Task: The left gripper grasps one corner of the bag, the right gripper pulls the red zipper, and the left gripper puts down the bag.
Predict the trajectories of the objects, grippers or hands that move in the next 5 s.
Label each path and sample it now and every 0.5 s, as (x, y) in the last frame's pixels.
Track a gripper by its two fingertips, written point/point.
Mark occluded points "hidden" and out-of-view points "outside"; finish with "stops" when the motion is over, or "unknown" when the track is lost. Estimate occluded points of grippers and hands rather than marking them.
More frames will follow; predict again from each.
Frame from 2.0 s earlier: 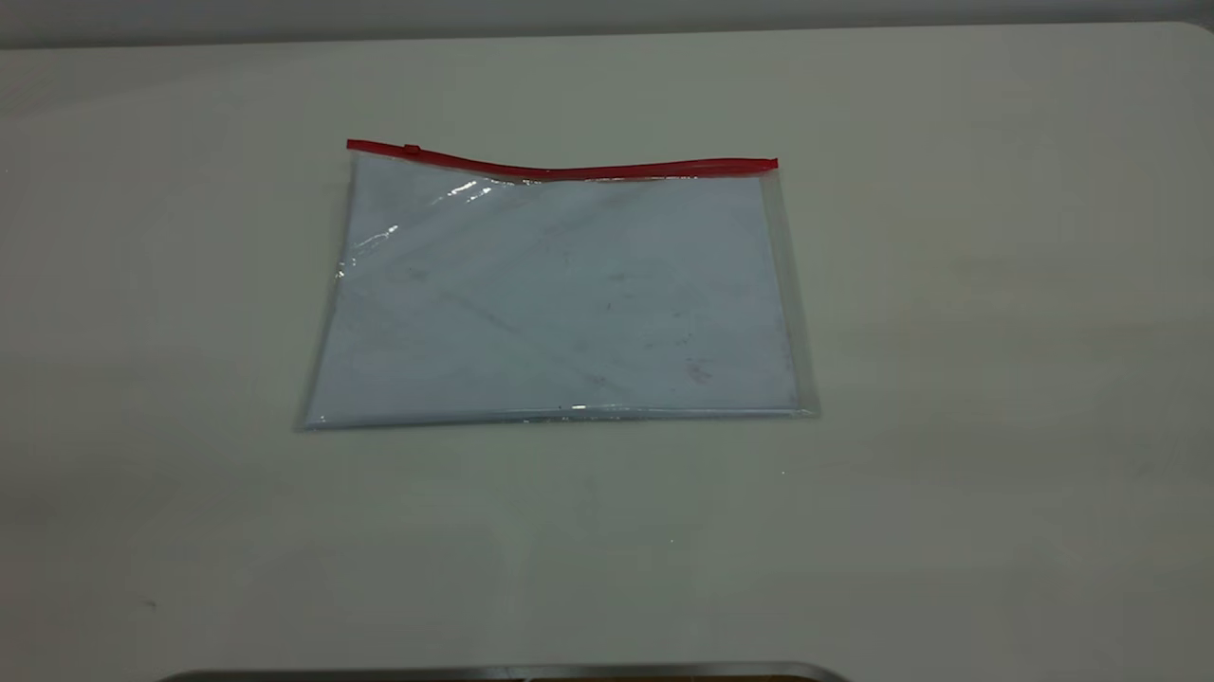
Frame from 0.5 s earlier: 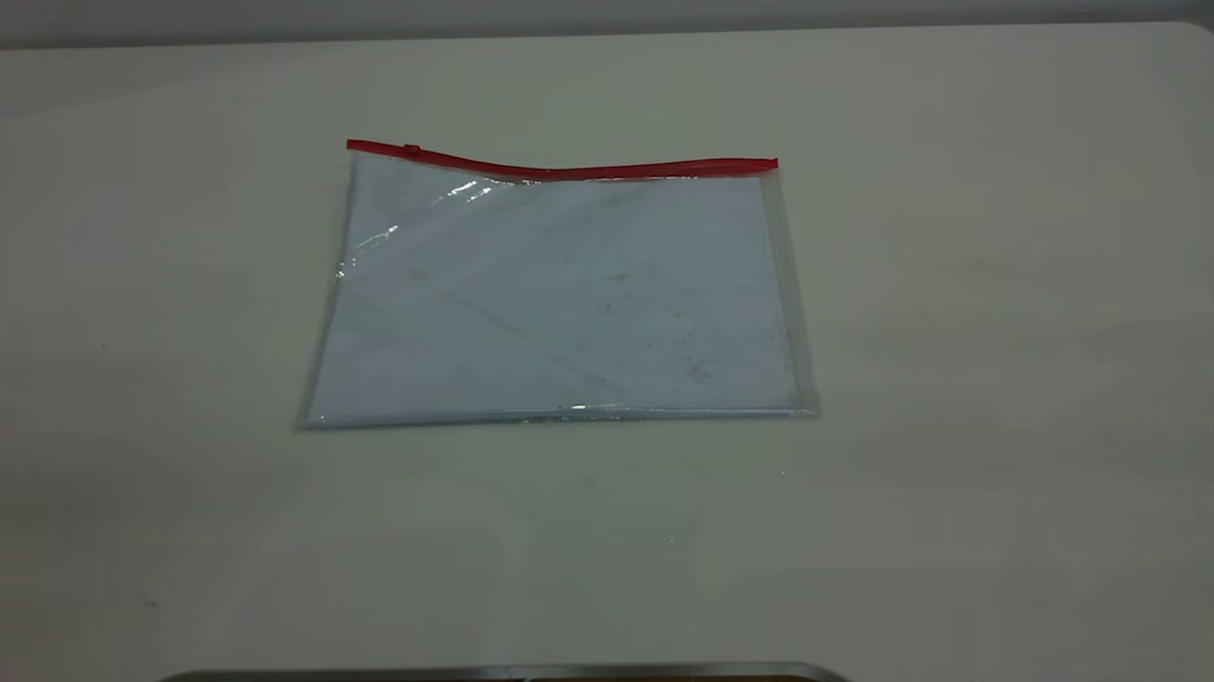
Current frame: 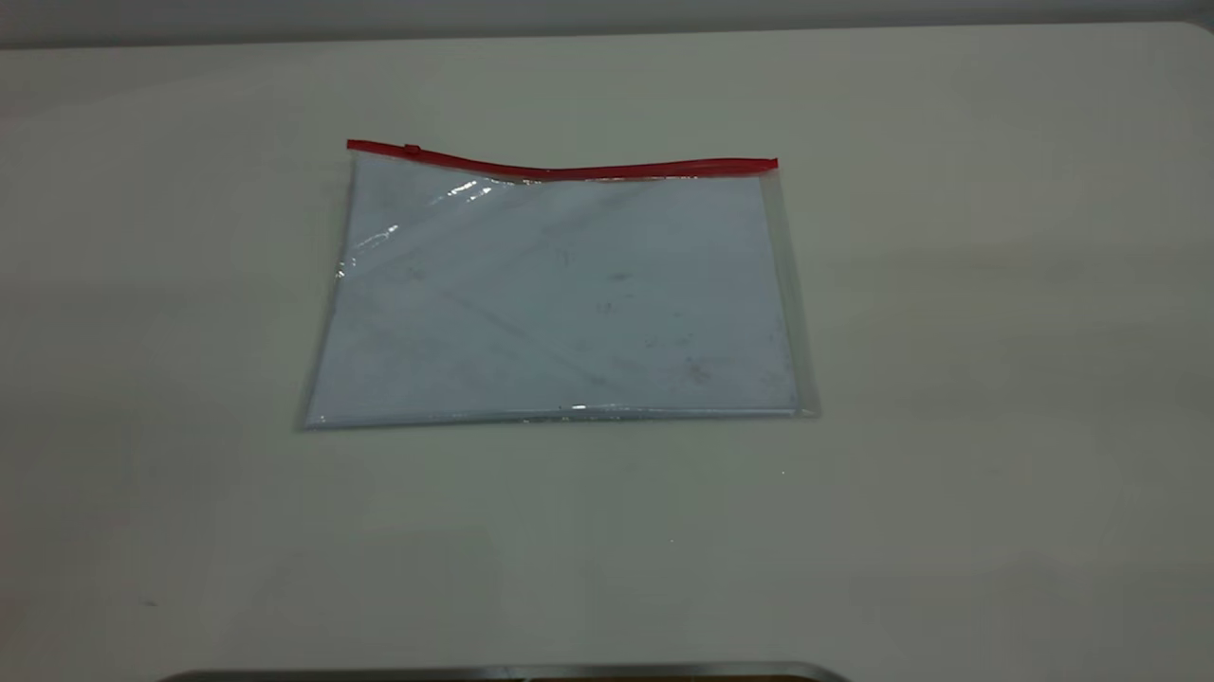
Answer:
clear bag with red zipper: (561, 292) (561, 292) (561, 292) (561, 292) (561, 292) (559, 286) (575, 290) (637, 324) stops
robot's left gripper: outside outside outside/(28, 73) (219, 144)/(278, 133) (343, 207)/(386, 192) (391, 205)/(412, 199) (427, 159)/(429, 160) (512, 163)/(511, 166) (513, 162)/(512, 166) (518, 156)/(518, 159) (520, 153)/(520, 157)
robot's right gripper: outside outside (735, 15)/(793, 11) (663, 27)/(716, 31) (661, 32)/(715, 37) (661, 32)/(714, 37) (634, 14)/(679, 11) (533, 63)/(570, 61) (527, 107)/(563, 107) (521, 113)/(553, 114) (521, 114)/(538, 114)

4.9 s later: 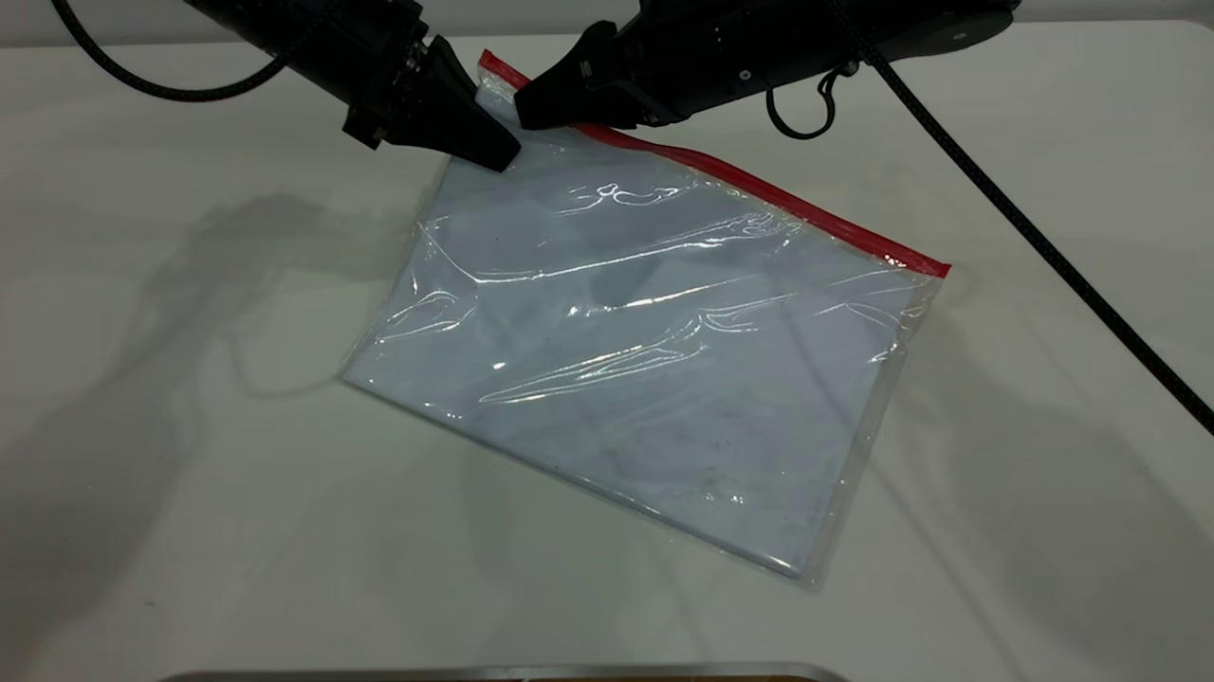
clear bag with red zipper: (643, 322) (635, 321) (627, 321) (621, 319) (618, 316) (616, 313) (614, 310) (591, 288) (541, 257) (526, 226) (527, 220)
robot's left gripper: (520, 153)/(520, 156) (521, 153)/(520, 156) (499, 149)/(498, 152) (495, 142)/(494, 146) (494, 141)/(493, 145) (494, 140)/(493, 143) (494, 139)/(493, 142) (478, 108)/(477, 111) (459, 53)/(459, 56) (441, 5)/(441, 7) outside/(442, 0)
robot's right gripper: (518, 114)/(541, 113) (529, 114)/(539, 113) (533, 115)/(542, 114) (538, 106)/(540, 105) (522, 96)/(545, 93) (501, 95)/(523, 91) (508, 94)/(516, 93) (514, 76)/(516, 76) (550, 79)/(553, 79) (653, 138)/(655, 137) (788, 244)/(790, 244)

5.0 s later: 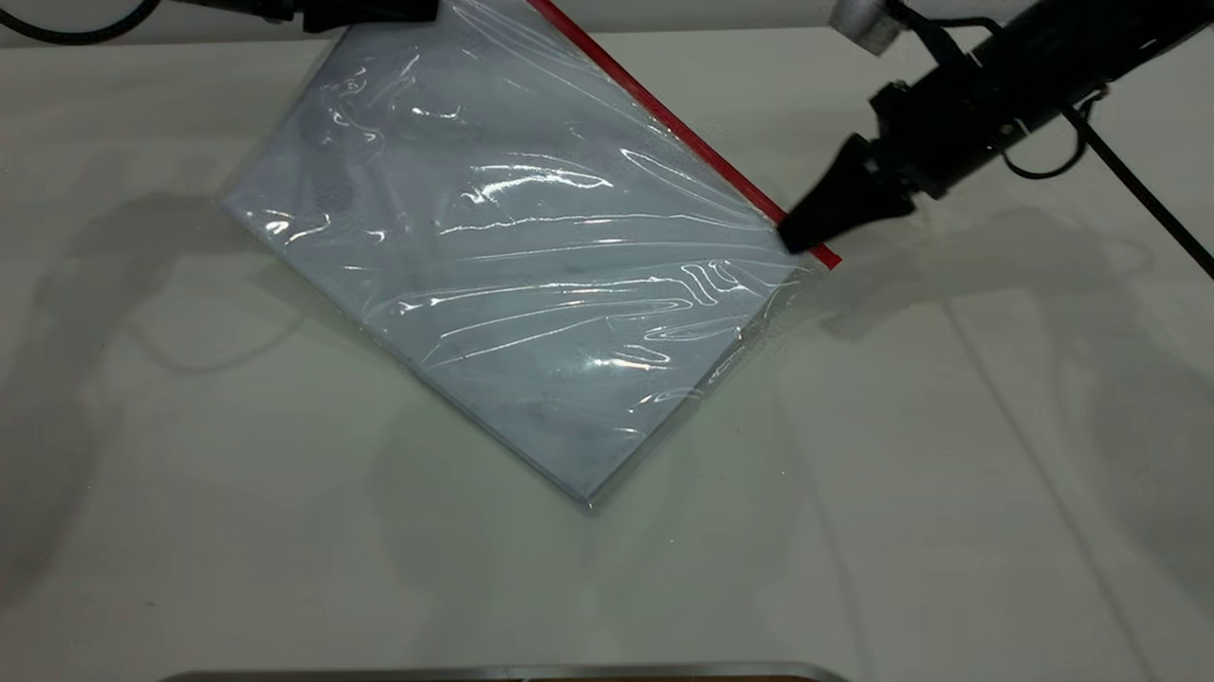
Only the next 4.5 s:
clear bag with red zipper: (527, 220) (532, 254) (537, 287) (558, 343) (565, 361) stops
robot's left gripper: outside/(442, 0) outside (441, 67)/(443, 67) (433, 80)/(450, 45) outside outside outside outside outside outside
robot's right gripper: (788, 244)/(790, 244) (826, 267)/(827, 266) (793, 116)/(805, 120) outside outside outside outside outside outside outside

